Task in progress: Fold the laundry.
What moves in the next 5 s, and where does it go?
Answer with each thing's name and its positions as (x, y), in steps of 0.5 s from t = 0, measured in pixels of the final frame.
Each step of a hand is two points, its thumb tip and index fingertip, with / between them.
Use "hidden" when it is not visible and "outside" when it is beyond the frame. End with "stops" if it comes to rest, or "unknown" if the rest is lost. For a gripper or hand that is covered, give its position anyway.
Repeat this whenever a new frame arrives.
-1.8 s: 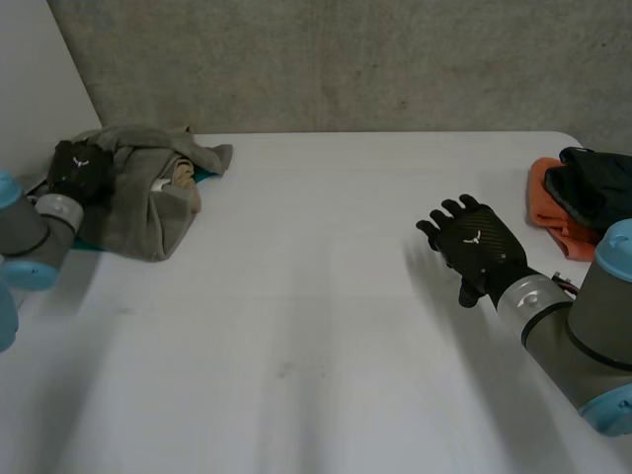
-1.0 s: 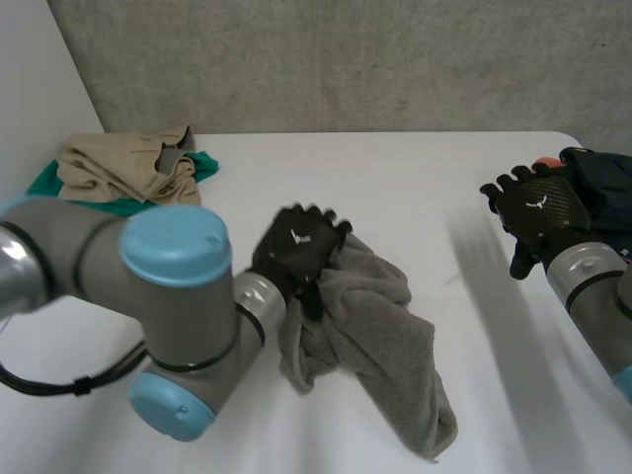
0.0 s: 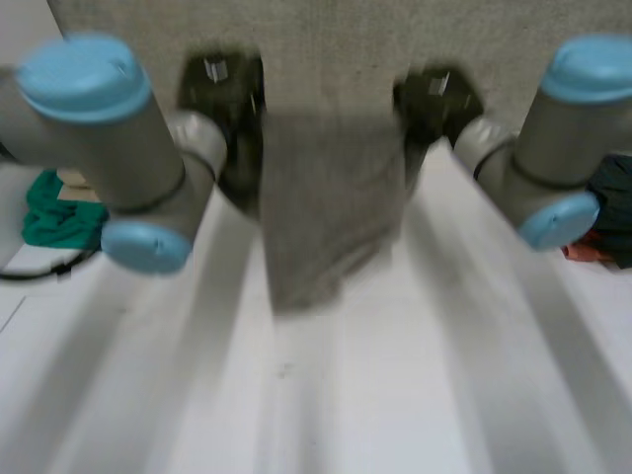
grey towel: (329, 199) (420, 163) (408, 210) (397, 258) (389, 280) (388, 266) (386, 251) (331, 79) (301, 212) (301, 212) (293, 179)
left robot hand: (259, 133)/(261, 109) (252, 222)/(272, 183) (239, 209)/(253, 176) (225, 196)/(234, 170) (215, 180)/(219, 159) (209, 161)/(213, 140) (203, 142)/(206, 122) outside (215, 54)/(225, 25) (212, 41)/(225, 15) (188, 22)/(198, 4)
right robot hand: (410, 138)/(397, 109) (420, 202)/(403, 173) (425, 214)/(404, 183) (431, 225)/(404, 194) (440, 229)/(412, 198) (455, 223)/(431, 194) (470, 216)/(449, 189) (496, 84)/(474, 44) (449, 291)/(401, 222) (453, 248)/(406, 156) (417, 249)/(402, 203)

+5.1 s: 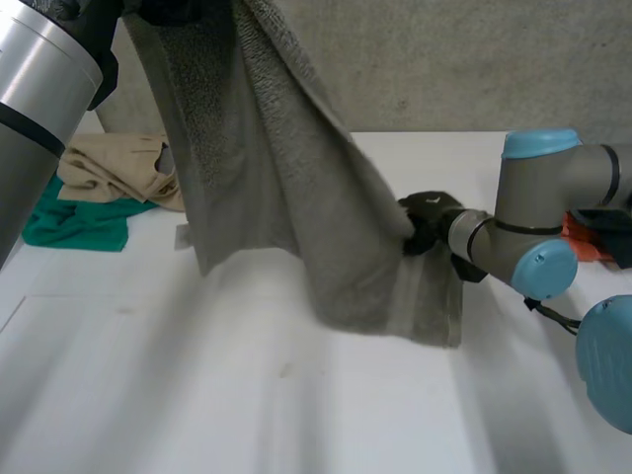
grey towel: (291, 173) (339, 135) (336, 104) (336, 138) (344, 336) (345, 277) (341, 273) (352, 276) (371, 289) (342, 294) (322, 306)
left robot hand: (183, 18)/(193, 2) (104, 57)/(120, 25) (104, 15)/(118, 0) (161, 158)/(172, 136) (160, 397)/(182, 367) (185, 239)/(207, 201) (197, 233)/(225, 153) (196, 258)/(227, 171) (192, 246)/(225, 150) (212, 252)/(246, 155) (218, 251)/(243, 151)
right robot hand: (410, 249)/(401, 212) (572, 110)/(543, 81) (583, 10)/(563, 0) (509, 146)/(491, 118) (568, 373)/(531, 342) (525, 246)/(498, 204) (515, 247)/(492, 184) (530, 282)/(520, 253) (449, 267)/(426, 226) (379, 313)/(352, 266) (345, 340)/(319, 287)

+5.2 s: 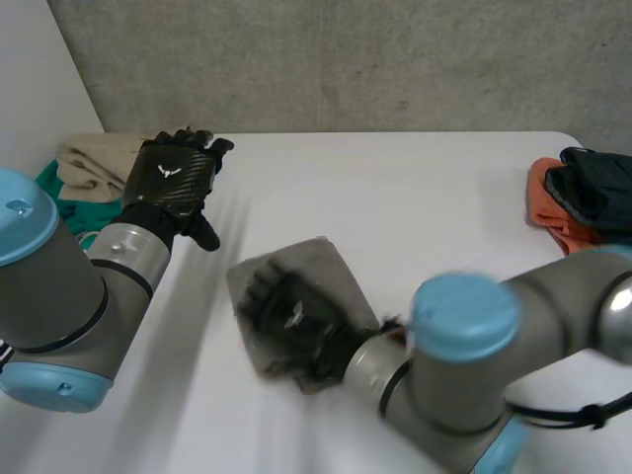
grey towel: (303, 311) (303, 313) (303, 313) (304, 310) (307, 296) (310, 282) (374, 175) (528, 149) (599, 181) stops
left robot hand: (213, 247)/(232, 144) (276, 346)/(293, 255) (297, 296)/(346, 196) (313, 256)/(388, 148) (314, 254)/(390, 143) (315, 251)/(391, 138) (314, 217)/(397, 91) (323, 215)/(402, 89) (338, 231)/(418, 107) (295, 67)/(373, 27) (140, 159)/(168, 100)
right robot hand: (272, 370)/(240, 309) (345, 324)/(312, 249) (337, 350)/(298, 276) (332, 365)/(289, 295) (338, 338)/(303, 281) (343, 312)/(317, 267) (408, 183)/(393, 140) outside outside outside (460, 291)/(416, 211)

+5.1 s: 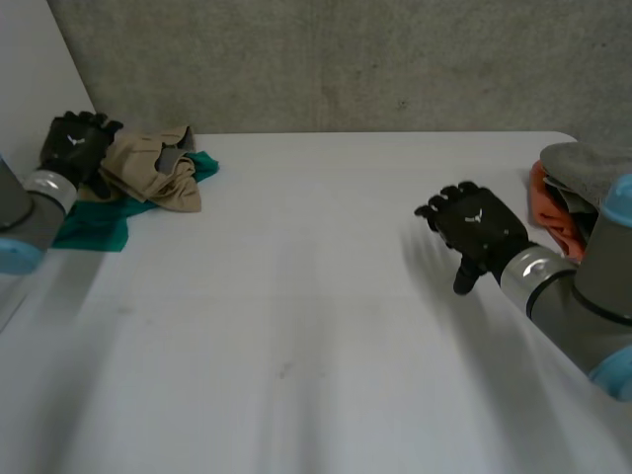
tan shorts: (130, 170) (131, 168) (256, 252) (285, 289) (280, 292) (261, 149) (293, 180) (325, 232) (328, 232) (323, 220) (326, 199)
left robot hand: (106, 196)/(121, 125) (126, 173)/(130, 143) (309, 243)/(328, 193) (227, 296)/(246, 224) (174, 334)/(188, 291) outside outside (248, 184)/(255, 102) (287, 316)/(301, 255) (285, 318)/(299, 271) (253, 246)/(267, 211)
right robot hand: (460, 291)/(416, 211) (465, 326)/(423, 247) (509, 293)/(474, 208) (498, 323)/(448, 230) (430, 349)/(391, 299) (486, 110)/(459, 79) (471, 110)/(458, 50) (457, 206)/(441, 137) (464, 285)/(429, 236) (445, 274)/(414, 231) (454, 216)/(430, 186)

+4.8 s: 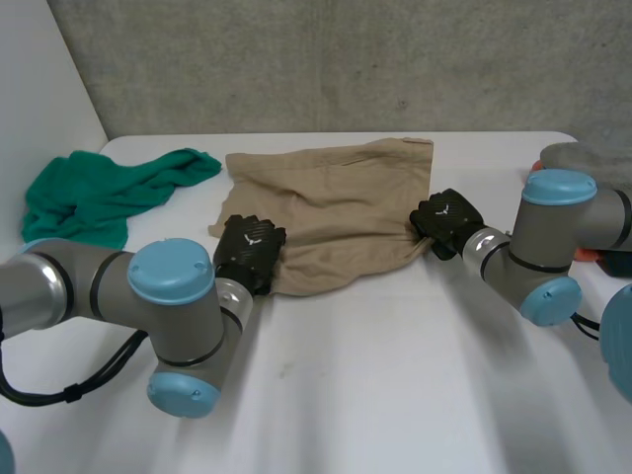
tan shorts: (322, 213) (337, 155) (356, 148) (363, 191) (367, 243) (370, 294) (380, 274) (384, 273) (382, 279) (381, 290) (380, 294)
left robot hand: (269, 284)/(281, 252) (196, 132)/(214, 90) (182, 68)/(194, 38) (191, 109)/(203, 83) (202, 169)/(215, 142) (212, 229)/(227, 202) (285, 191)/(308, 133) (290, 213)/(319, 121) (277, 213)/(303, 109) (269, 186)/(292, 73) (329, 265)/(358, 174)
right robot hand: (434, 249)/(414, 222) (502, 128)/(474, 91) (505, 73)/(483, 36) (504, 132)/(479, 95) (506, 213)/(475, 177) (509, 294)/(471, 259) (519, 251)/(498, 192) (515, 292)/(501, 242) (465, 316)/(438, 265) (392, 295)/(340, 216) (419, 291)/(386, 205)

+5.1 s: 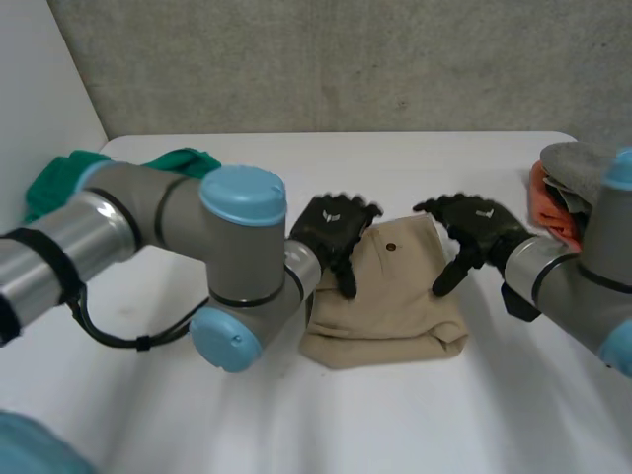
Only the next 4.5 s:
grey towel: (597, 183) (597, 183) (597, 183) (597, 183) (599, 189) (600, 197) stops
tan shorts: (380, 294) (380, 296) (378, 294) (403, 224) (502, 172) (611, 164) (604, 162) stops
green towel: (104, 198) (104, 198) (104, 198) (104, 198) (104, 198) (104, 198) (104, 197) (105, 197) (106, 196) (109, 182)
left robot hand: (351, 295)/(381, 212) (337, 224)/(380, 122) (357, 227)/(420, 114) (377, 235)/(453, 117) (379, 233)/(457, 112) (382, 240)/(462, 120) (380, 238)/(462, 118) (284, 217)/(338, 132) (187, 196)/(215, 145) (115, 139)/(120, 115)
right robot hand: (437, 292)/(414, 208) (443, 319)/(401, 230) (427, 332)/(397, 244) (435, 246)/(421, 179) outside outside outside outside outside (452, 284)/(413, 232)

